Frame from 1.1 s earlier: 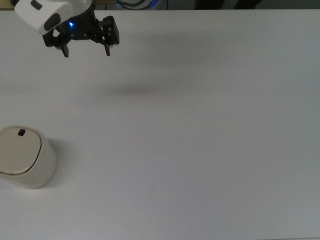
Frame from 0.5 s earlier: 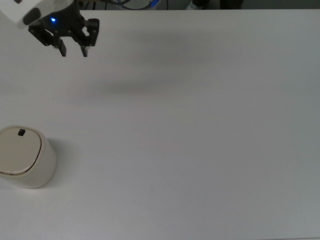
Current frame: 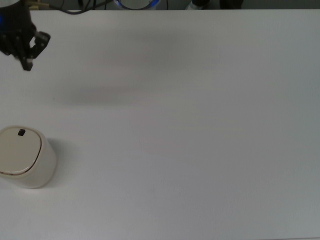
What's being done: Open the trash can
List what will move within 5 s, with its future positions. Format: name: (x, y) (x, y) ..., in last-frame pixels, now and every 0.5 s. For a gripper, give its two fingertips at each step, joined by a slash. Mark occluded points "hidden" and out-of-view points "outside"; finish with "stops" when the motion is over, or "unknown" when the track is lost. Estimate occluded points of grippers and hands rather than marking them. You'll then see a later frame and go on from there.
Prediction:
cream trash can lid: (16, 151) (16, 151) (14, 151) (10, 154) (6, 162) stops
gripper: (29, 71)/(30, 71) (9, 124)/(10, 124) (12, 143)/(12, 143) (10, 122)/(10, 122) (30, 83)/(43, 84) (55, 64)/(89, 64) (56, 61)/(95, 61) (71, 62)/(110, 61) (76, 59)/(114, 57) (75, 59)/(113, 57) (72, 58)/(111, 57)

